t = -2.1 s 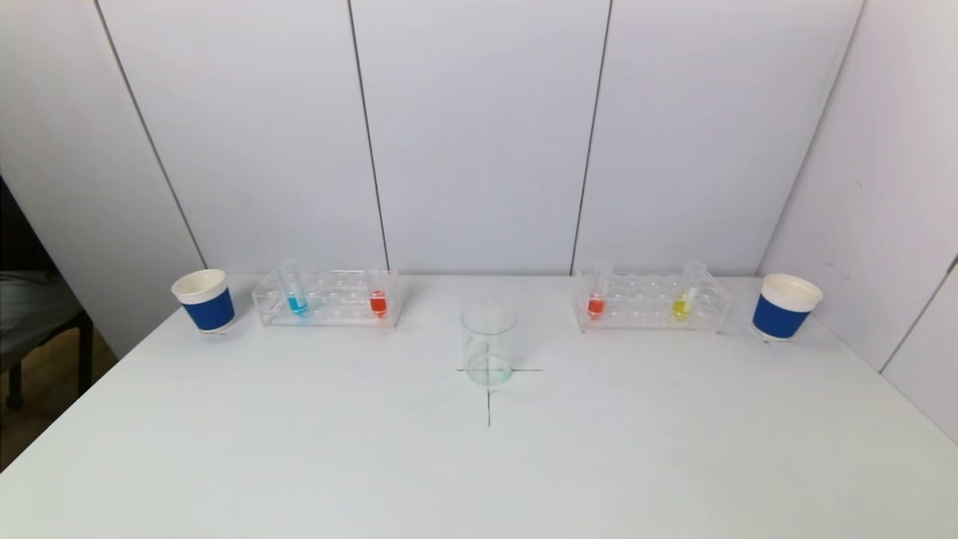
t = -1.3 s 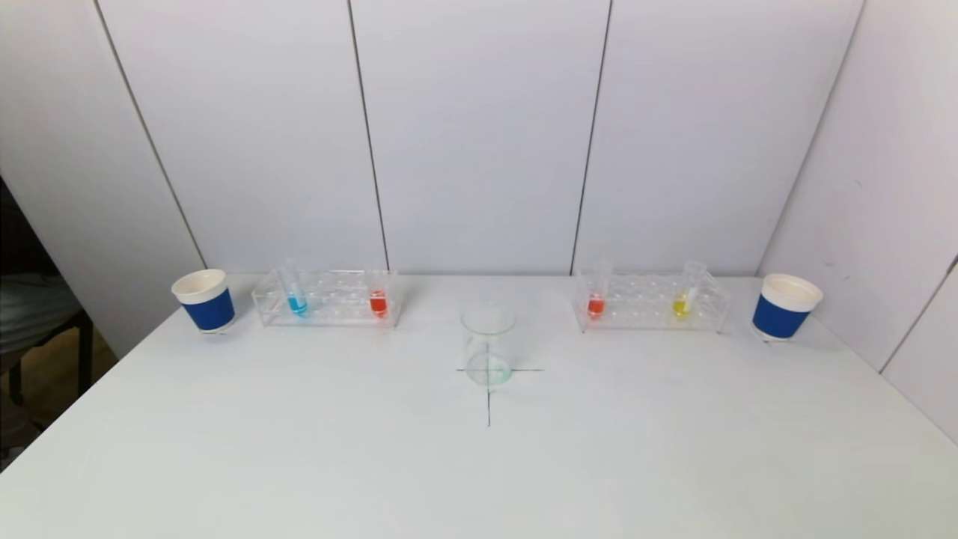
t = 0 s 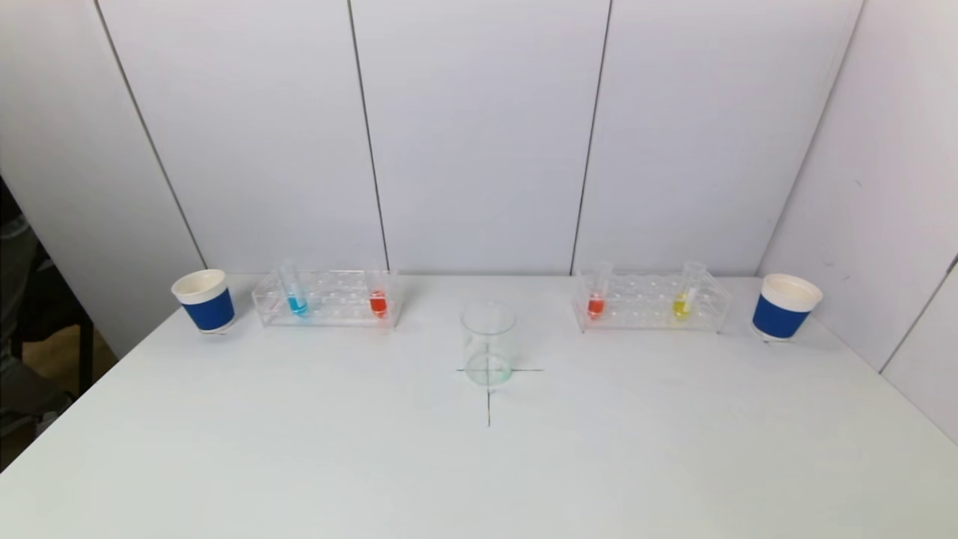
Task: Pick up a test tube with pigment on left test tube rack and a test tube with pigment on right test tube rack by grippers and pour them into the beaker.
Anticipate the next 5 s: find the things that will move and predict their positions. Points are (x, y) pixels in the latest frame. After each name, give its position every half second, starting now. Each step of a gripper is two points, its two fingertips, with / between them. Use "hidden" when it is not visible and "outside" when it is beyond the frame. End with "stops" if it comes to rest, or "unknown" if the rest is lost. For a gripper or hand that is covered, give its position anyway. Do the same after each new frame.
robot's right gripper: outside outside outside (942, 253)/outside (809, 255)/(902, 259) (737, 264)/(814, 267) (705, 273)/(774, 278) (686, 284)/(750, 289) (680, 283)/(741, 289) stops

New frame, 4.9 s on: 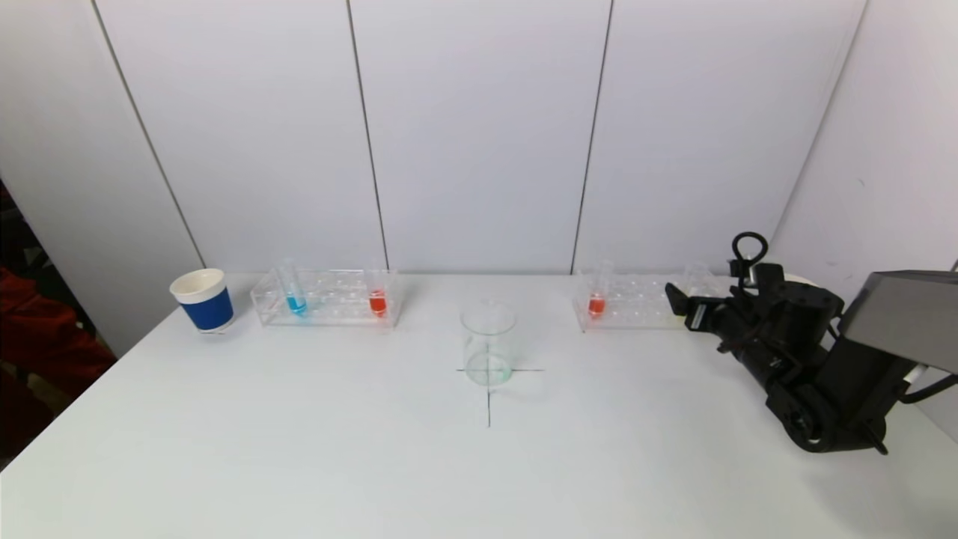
robot's right gripper: (677, 281)/(737, 288) (676, 281)/(736, 287) (673, 273)/(733, 279) (668, 266)/(726, 271) (665, 265)/(722, 271) (666, 267)/(724, 272) (667, 266)/(725, 272) (666, 267)/(724, 273) (671, 268)/(717, 273) (687, 270)/(702, 271) (688, 269)/(702, 271)

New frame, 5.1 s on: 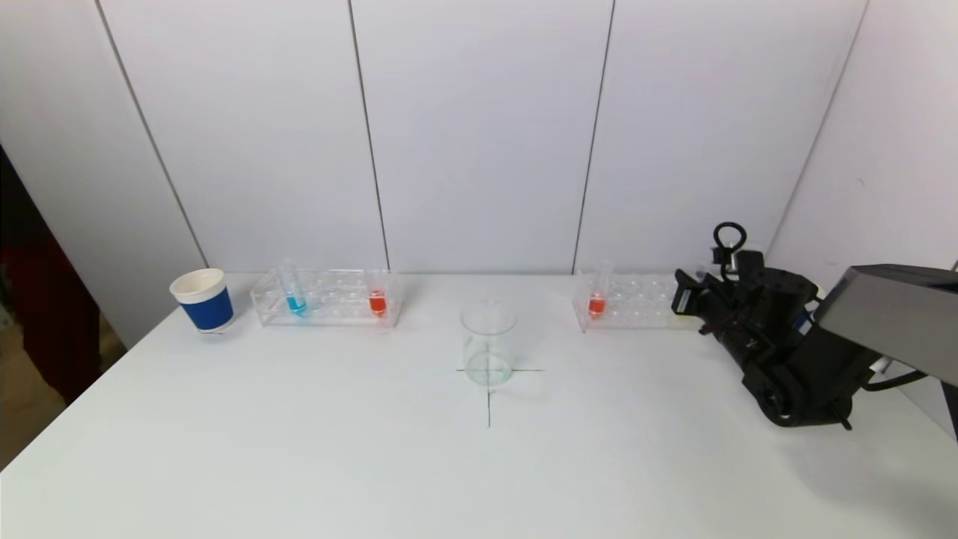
test tube with yellow pigment: (690, 290) (696, 280) (702, 268) (713, 246) (724, 215) (693, 196) (654, 178) (604, 192) (570, 214) (559, 234) (549, 244)
robot's right gripper: (688, 269)/(703, 270) (692, 258)/(708, 259) (701, 243)/(717, 245) (712, 225)/(729, 226) (721, 189)/(739, 190) (697, 155)/(716, 154) (643, 154)/(660, 149) (587, 174)/(603, 166) (555, 197)/(569, 186) (542, 224)/(554, 211) (529, 236)/(539, 221)

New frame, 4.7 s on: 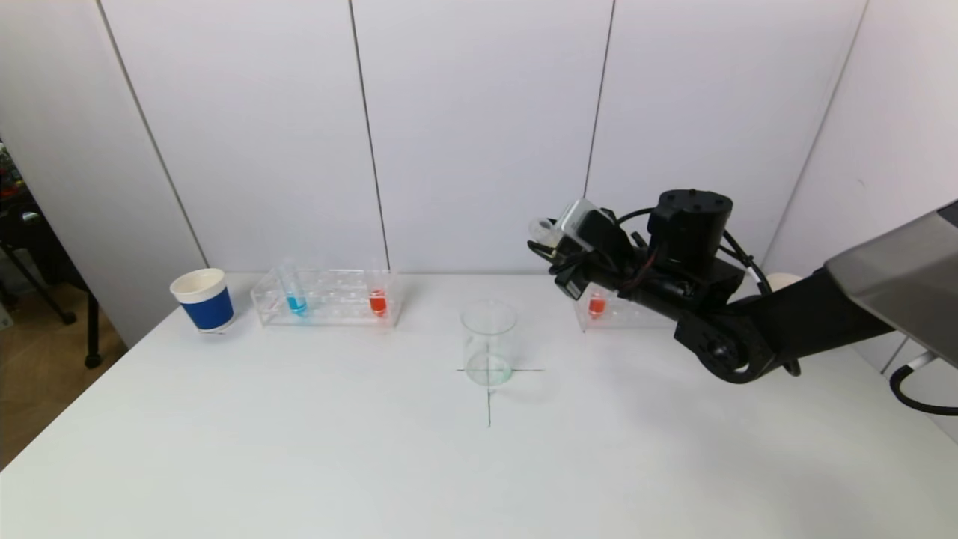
test tube with yellow pigment: (554, 241) (544, 246) (534, 252) (533, 264) (531, 266) (528, 269) (525, 271) (522, 273) stops
robot's right gripper: (535, 234)/(545, 219) (521, 241)/(530, 225) (511, 249)/(518, 233) (508, 261)/(514, 244) (509, 263)/(514, 246) (507, 265)/(512, 249) (503, 272)/(507, 256) (504, 274)/(506, 258) (500, 279)/(502, 263) stops

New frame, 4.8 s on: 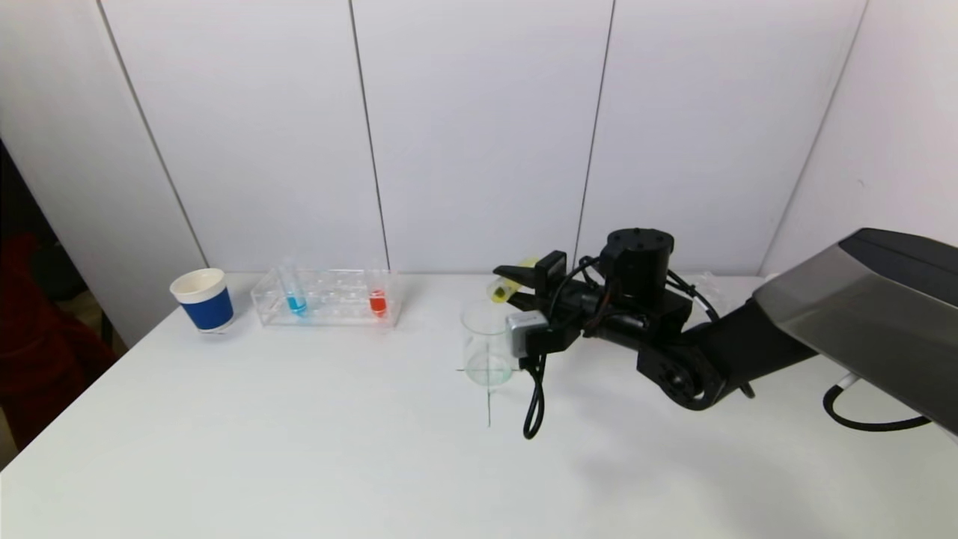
test tube with yellow pigment: (515, 277) (517, 275) (518, 274) (519, 271) (519, 264) (516, 262) (521, 261) (520, 245) (541, 217) (611, 175) (707, 146)
robot's right gripper: (500, 281)/(500, 266) (505, 277)/(503, 262) (507, 276)/(504, 261) (508, 274)/(503, 260) (508, 269)/(503, 255) (504, 268)/(498, 254) (505, 264)/(506, 247) (494, 238)/(504, 221) (498, 189)/(515, 178) (581, 142)/(599, 138) (707, 114)/(727, 113)

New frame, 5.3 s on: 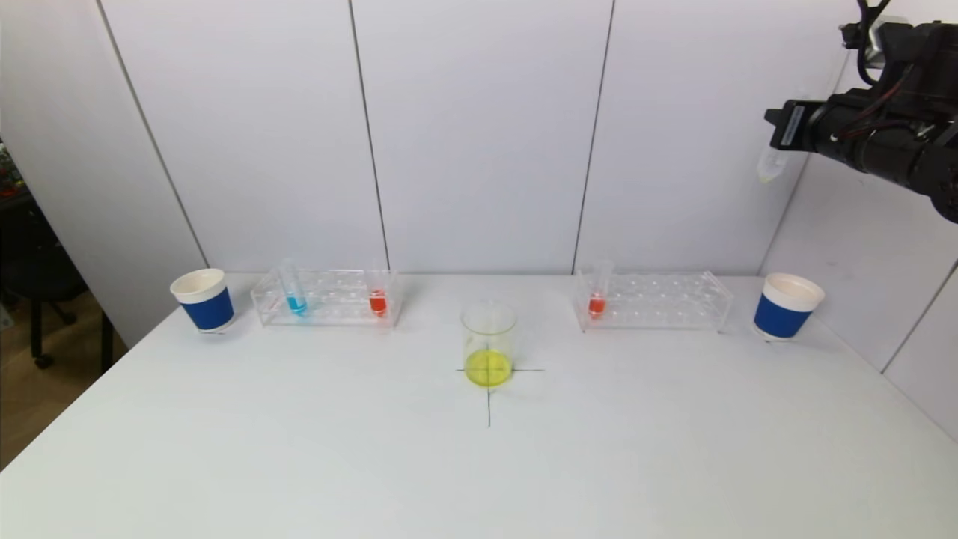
test tube with yellow pigment: (786, 133) (808, 156) (816, 186) (804, 227) (801, 255) (800, 274) (799, 281) (797, 284) (793, 288) stops
robot's right gripper: (782, 107)/(801, 108) (825, 128)/(844, 131) (809, 165)/(827, 167) (801, 204)/(818, 207) (800, 234)/(817, 237) (802, 253)/(819, 256) (800, 261)/(817, 264) (799, 262)/(816, 266) (785, 260)/(830, 269) (777, 254)/(842, 267) (774, 223)/(844, 234)

